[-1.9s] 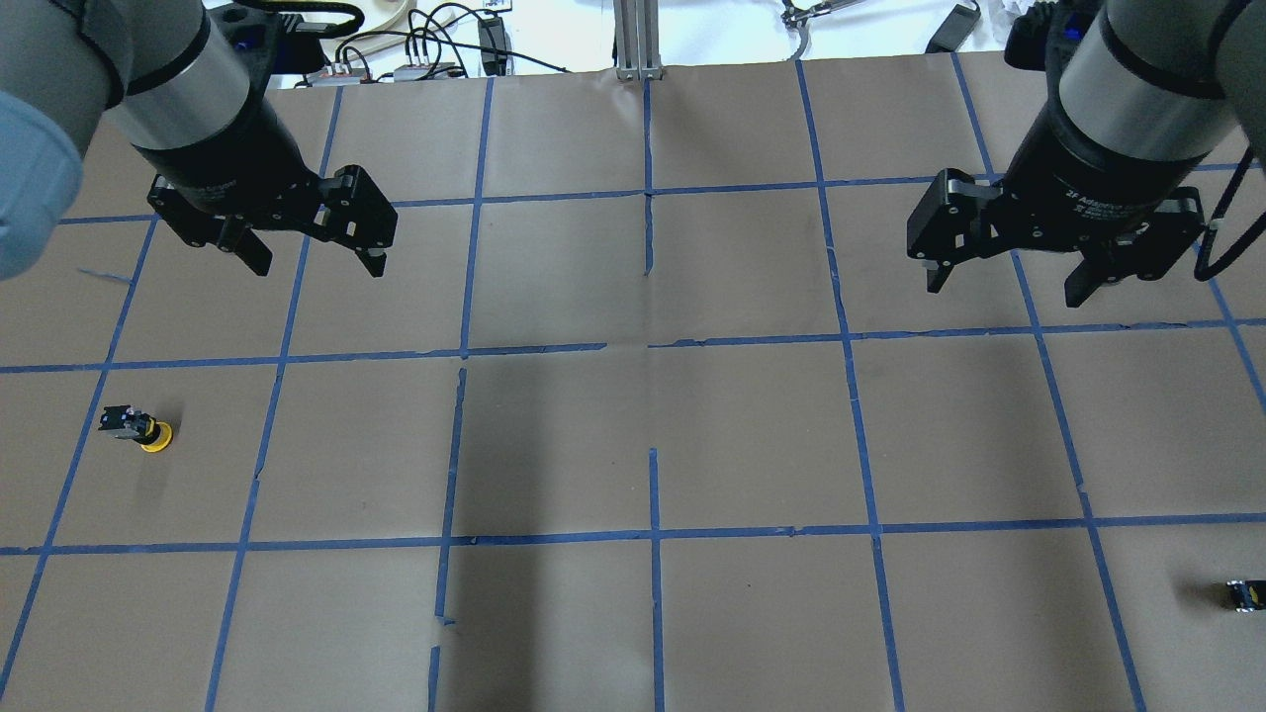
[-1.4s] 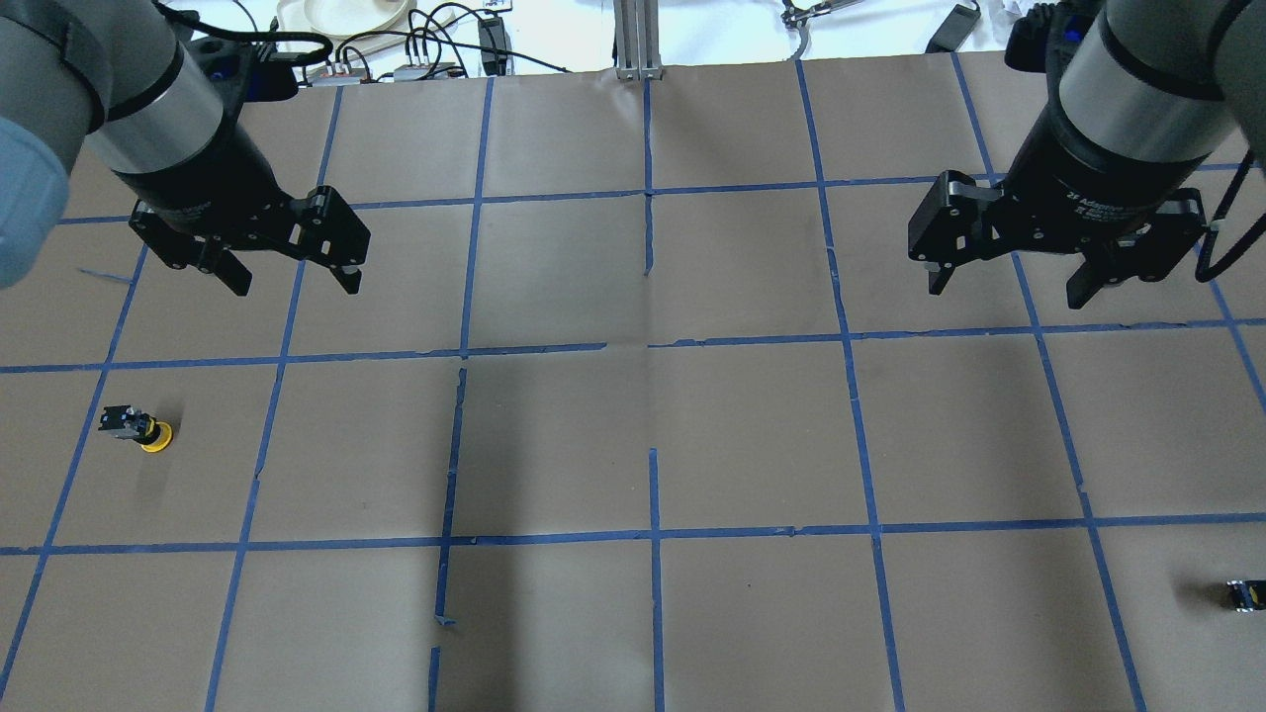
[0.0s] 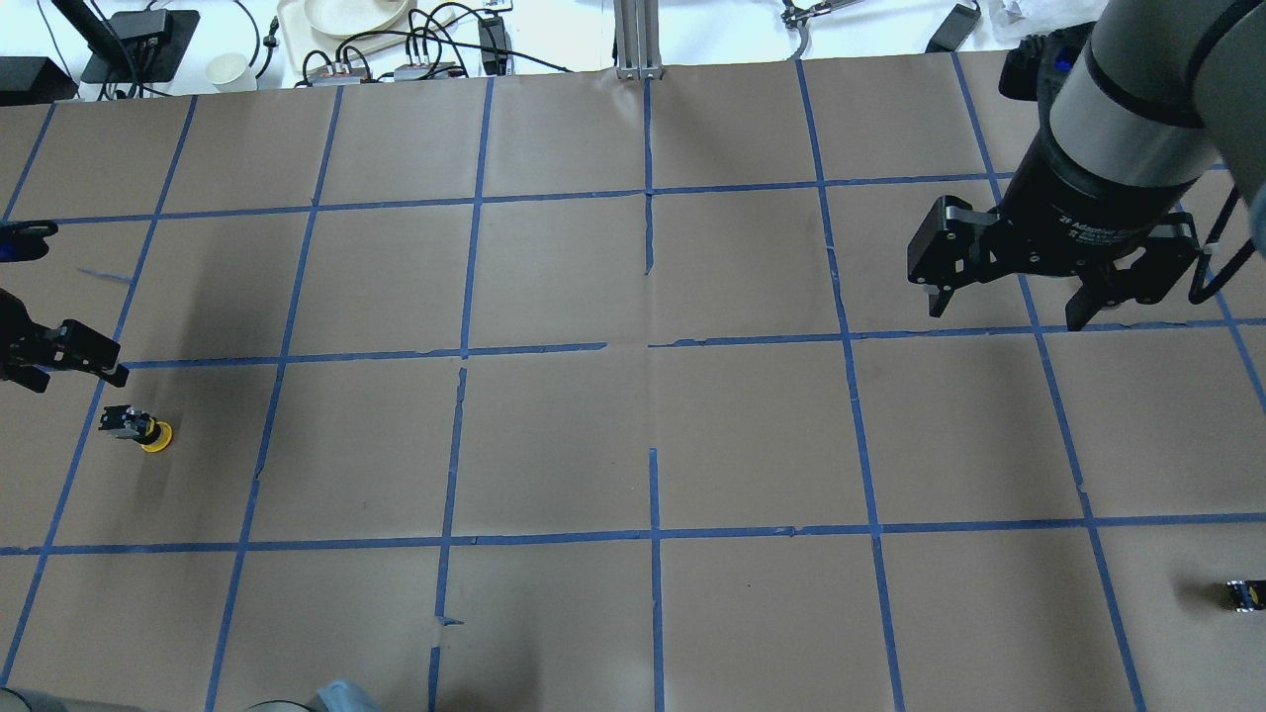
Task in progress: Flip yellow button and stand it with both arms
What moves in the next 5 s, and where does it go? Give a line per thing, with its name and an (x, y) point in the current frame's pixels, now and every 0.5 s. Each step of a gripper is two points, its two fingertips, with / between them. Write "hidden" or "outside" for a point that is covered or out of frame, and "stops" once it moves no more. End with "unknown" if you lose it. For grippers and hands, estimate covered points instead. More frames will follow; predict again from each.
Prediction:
yellow push button: (136, 427) (136, 427) (136, 427) (136, 427) (136, 427) (139, 419) (173, 391) (338, 363) (480, 338) (598, 314) (692, 286)
robot's left gripper: (60, 381)/(132, 375) (66, 404)/(132, 400) (85, 411)/(151, 405) (94, 416)/(162, 411) (102, 418)/(164, 412) (122, 413)/(151, 411) (137, 375)/(166, 374) (296, 355)/(317, 348) (509, 341)/(522, 324) (632, 313)/(641, 287) (673, 294)/(680, 264)
robot's right gripper: (941, 308)/(1068, 321) (939, 312)/(1066, 325) (939, 312)/(1065, 325) (938, 311)/(1064, 324) (939, 311)/(1065, 324) (940, 305)/(1066, 319) (940, 274)/(1063, 288) (927, 303)/(1047, 322) (835, 243)/(931, 311) (806, 118)/(849, 235) (789, 172)/(819, 300)

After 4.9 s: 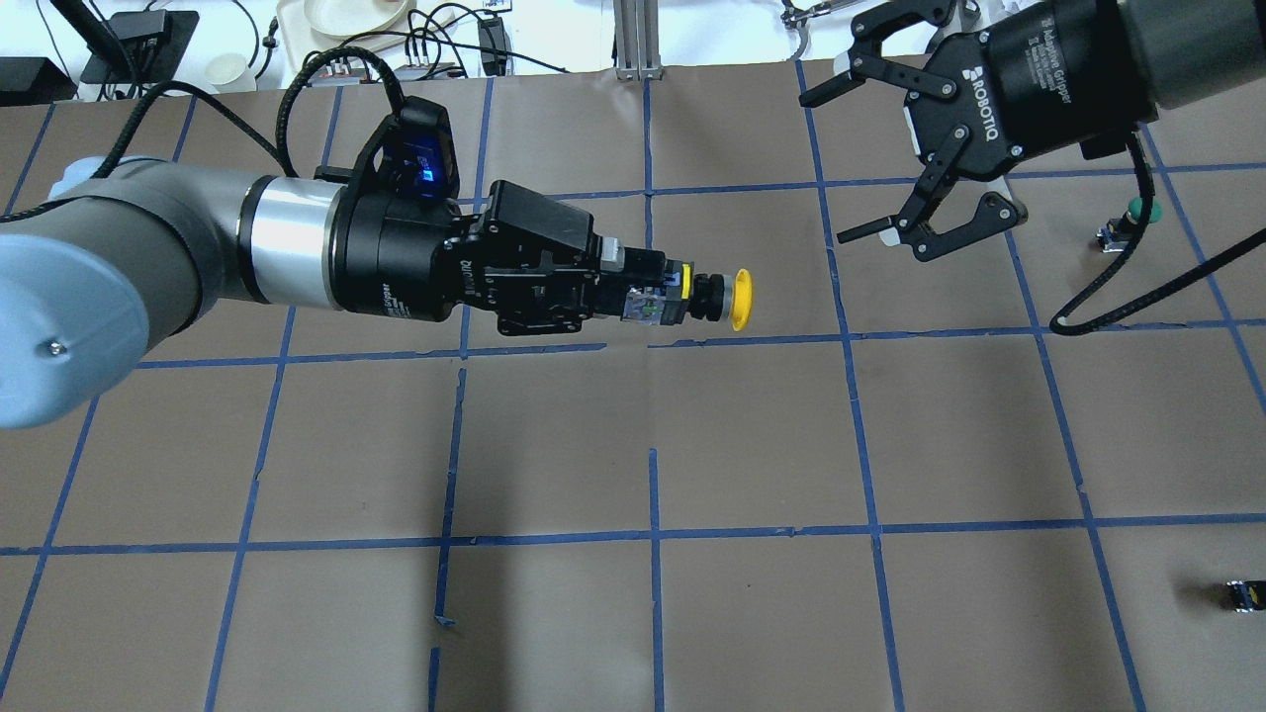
yellow push button: (683, 297) (710, 264) (712, 261) (713, 261) (714, 261) (715, 261) (716, 263) (716, 263) (716, 267) (774, 281) (834, 295)
robot's left gripper: (667, 299)/(675, 270) (677, 280)/(683, 248) (678, 279)/(684, 247) (678, 279)/(684, 247) (679, 279)/(685, 247) (680, 280)/(686, 248) (680, 281)/(686, 249) (680, 281)/(686, 249) (679, 287)/(686, 254) (656, 305)/(669, 230) (578, 353)/(621, 308)
robot's right gripper: (797, 138)/(830, 264) (779, 210)/(806, 341) (766, 175)/(783, 314) (758, 170)/(772, 306) (753, 187)/(766, 312) (751, 203)/(765, 328) (751, 214)/(765, 342) (745, 234)/(755, 325) (743, 246)/(749, 308) (756, 242)/(763, 303) (827, 255)/(847, 305)

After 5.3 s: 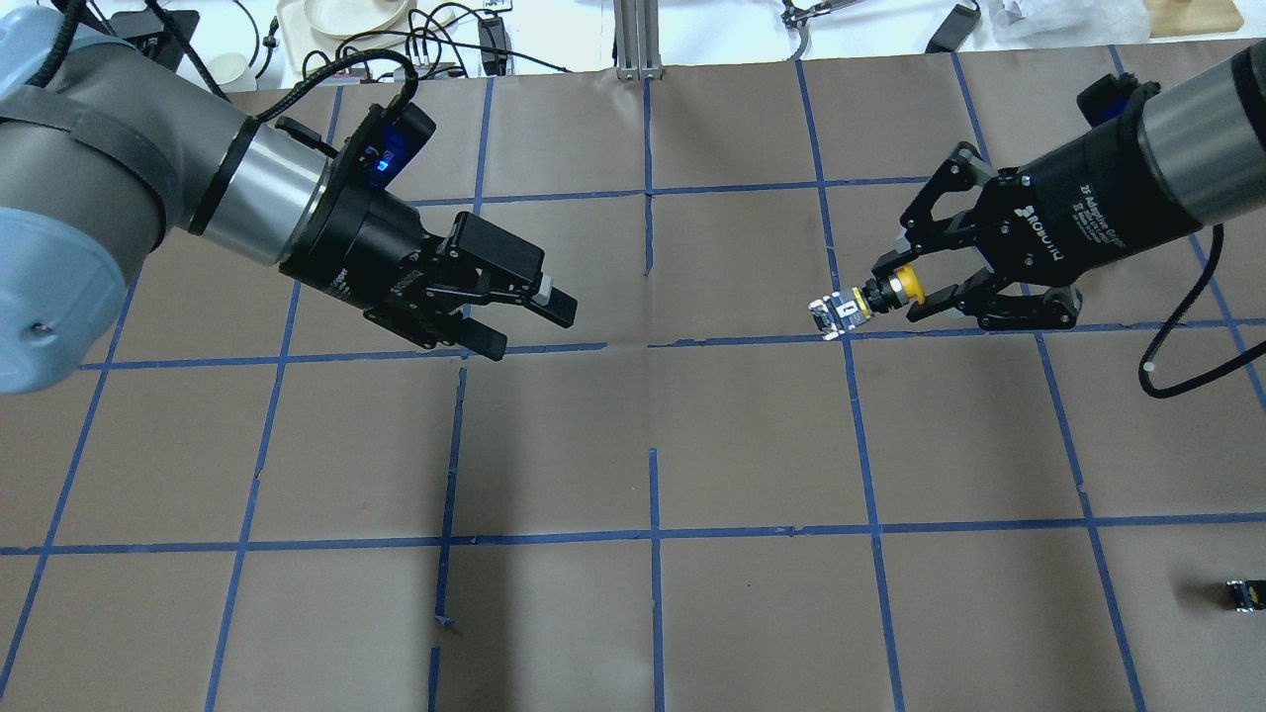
yellow push button: (866, 303) (949, 310) (1031, 318) (1113, 326) (1163, 343) (1176, 353) (1181, 364) (1180, 374) stops
robot's left gripper: (506, 350)/(568, 321) (376, 304)/(458, 289) (293, 263)/(388, 250) (292, 257)/(388, 246) (291, 256)/(389, 247) (279, 246)/(380, 237) (277, 244)/(378, 234) (273, 239)/(375, 227) stops
robot's right gripper: (882, 274)/(912, 311) (969, 293)/(1008, 297) (1059, 295)/(1088, 280) (1153, 332)/(1169, 305) (1188, 353)/(1194, 321) (1189, 354)/(1191, 321) (1207, 374)/(1207, 341) (1190, 378)/(1189, 346) (1200, 394)/(1200, 330) (1245, 376)/outside (1248, 343)/outside

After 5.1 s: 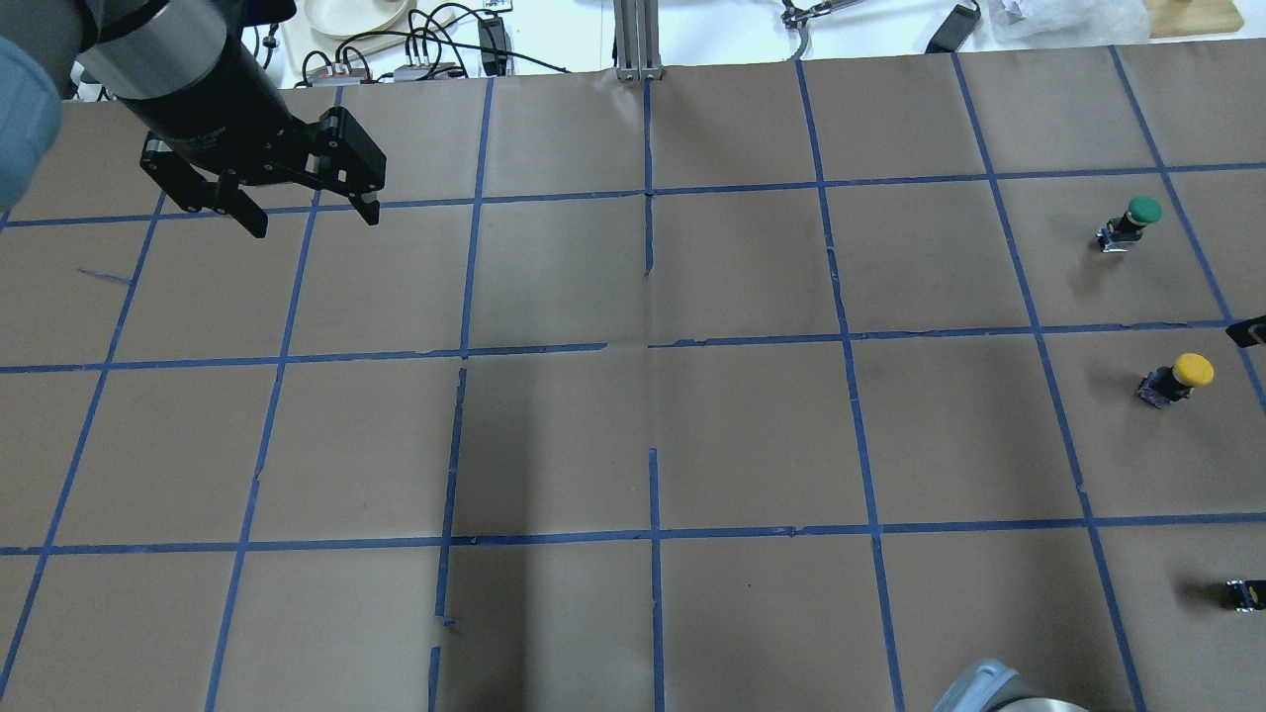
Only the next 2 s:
robot's right gripper: (1244, 330)/outside (1179, 275)/outside (1030, 251)/(1146, 254) (899, 282)/(1021, 290) (898, 304)/(1018, 313)

